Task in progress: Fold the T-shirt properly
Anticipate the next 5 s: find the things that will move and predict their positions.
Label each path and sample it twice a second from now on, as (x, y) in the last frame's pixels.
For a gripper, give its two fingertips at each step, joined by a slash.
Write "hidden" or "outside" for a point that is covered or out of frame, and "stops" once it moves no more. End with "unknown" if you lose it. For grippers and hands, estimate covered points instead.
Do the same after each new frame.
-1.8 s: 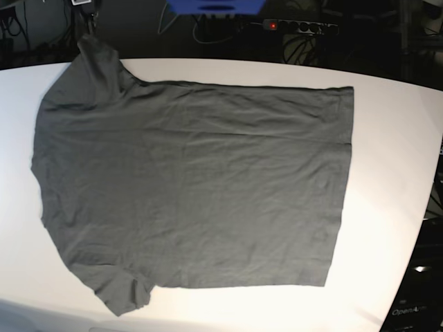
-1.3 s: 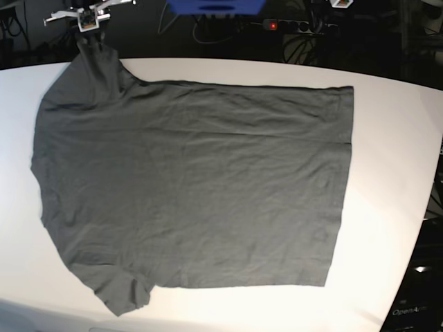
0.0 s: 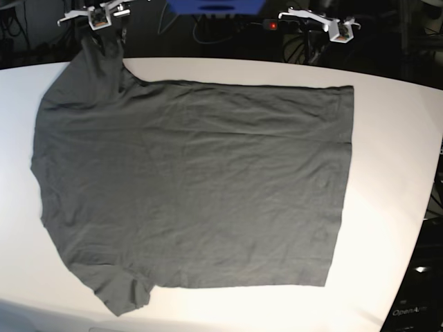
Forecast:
robot's left gripper: (303, 59)/(303, 59) (310, 59)/(309, 59) (310, 59)/(309, 59) (310, 59)/(309, 59) (310, 59)/(309, 59) (327, 83)/(326, 83) (357, 93)/(328, 92) (360, 97)/(334, 95) (355, 95)/(330, 94) (342, 104)/(340, 104) (339, 102)/(337, 102)
robot's right gripper: (118, 49)/(102, 53) (121, 52)/(105, 56) (121, 52)/(105, 56) (119, 58)/(103, 61) (112, 60)/(110, 60) (111, 61)/(109, 62) stops

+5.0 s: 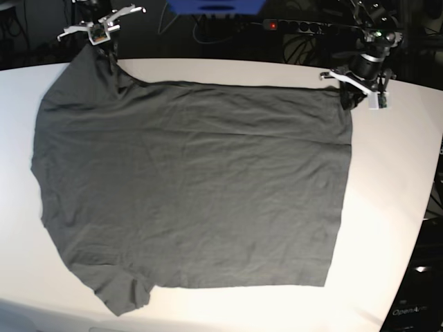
dark grey T-shirt: (187, 180) (187, 181) (188, 185) (189, 191) (188, 203) (187, 213) (186, 217) stops
robot's left gripper: (339, 102)/(337, 102) (338, 100)/(336, 99) (344, 119)/(342, 119) (345, 131)/(342, 131) (354, 165)/(351, 165) (349, 188)/(347, 188) (354, 207)/(351, 207) (352, 208)/(350, 208) (343, 212)/(341, 212) (344, 219)/(342, 219) (347, 219)/(345, 219)
robot's right gripper: (109, 62)/(107, 63) (101, 82)/(99, 83) (92, 115)/(90, 115) (102, 150)/(100, 150) (93, 183)/(91, 184) (98, 208)/(96, 209) (99, 218)/(97, 219) (95, 229)/(94, 230) (104, 222)/(102, 222) (107, 224)/(105, 225) (113, 227)/(111, 228)

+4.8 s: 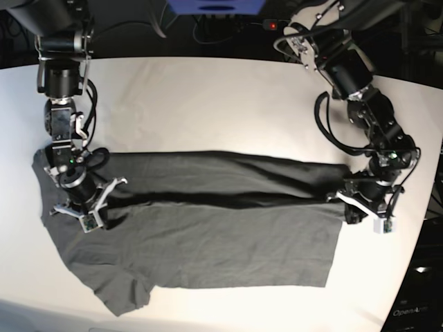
robot's left gripper: (347, 219)/(345, 219) (347, 218)/(344, 218) (345, 212)/(343, 212) (346, 213)/(342, 213) (362, 216)/(333, 216) (342, 205)/(323, 203) (329, 195)/(327, 194) (319, 188)/(317, 187) (319, 188)/(318, 187) (335, 196)/(320, 184) (326, 187)/(313, 173)
robot's right gripper: (104, 226)/(102, 226) (127, 227)/(125, 227) (136, 225)/(135, 225) (139, 221)/(120, 234) (133, 229)/(108, 246) (120, 225)/(94, 240) stops

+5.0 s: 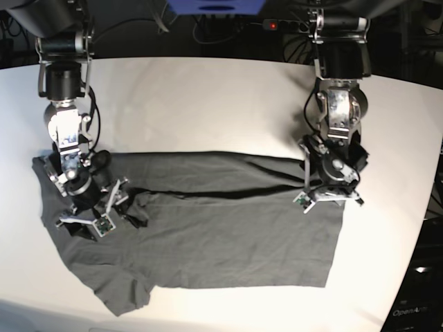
robot's left gripper: (326, 187)/(313, 173) (328, 193)/(315, 178) (326, 195)/(314, 181) (319, 190)/(318, 189) (321, 205)/(320, 204) (318, 220)/(317, 219) (328, 219)/(328, 218) (327, 219)/(326, 218) (321, 205)/(320, 204) (314, 186)/(313, 185) (313, 179)/(312, 178)
robot's right gripper: (121, 223)/(94, 238) (121, 223)/(94, 238) (121, 223)/(94, 238) (120, 221)/(94, 236) (121, 218)/(95, 233) (118, 219)/(92, 234) (117, 218)/(91, 233) (116, 205)/(90, 221) (98, 215)/(97, 215) (82, 210)/(82, 211) (75, 198)/(74, 198)

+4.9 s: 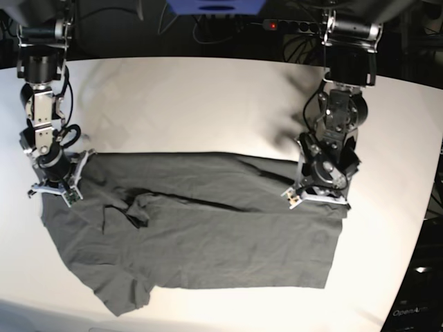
dark grey T-shirt: (186, 221) (185, 221) (188, 212) (189, 202) (189, 189) (189, 176) (189, 166) (188, 160) stops
robot's left gripper: (313, 180)/(312, 179) (318, 177)/(317, 176) (323, 159)/(322, 158) (321, 146)/(321, 145) (324, 128)/(323, 127) (323, 119)/(323, 118) (327, 100)/(326, 99) stops
robot's right gripper: (75, 199)/(74, 199) (76, 183)/(76, 183) (71, 161)/(71, 161) (71, 146)/(70, 146) (68, 134)/(67, 134) (67, 116)/(67, 116) (68, 108)/(68, 108) (64, 96)/(64, 97) (60, 106)/(60, 106) (52, 100)/(51, 101) (51, 109)/(50, 109)

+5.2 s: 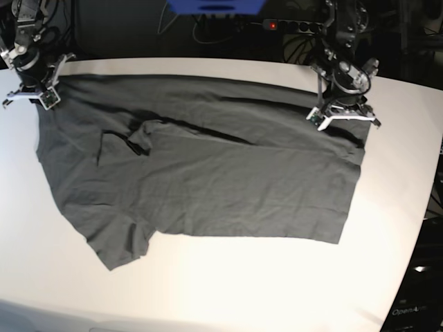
robot's left gripper: (329, 99)/(329, 99) (329, 95)/(328, 94) (330, 101)/(329, 99) (331, 115)/(330, 114) (380, 149)/(379, 148) (389, 198)/(388, 197) (386, 196)/(385, 195) (373, 207)/(371, 206) (369, 223)/(368, 223) (389, 217)/(379, 216) (379, 225)/(355, 227)
robot's right gripper: (52, 109)/(51, 109) (52, 109)/(52, 110) (55, 108)/(54, 108) (57, 108)/(56, 108) (32, 157)/(32, 157) (7, 215)/(7, 215) (46, 249)/(46, 249) (68, 239)/(68, 239) (69, 225)/(68, 225) (70, 219)/(69, 219) (70, 218)/(69, 219)

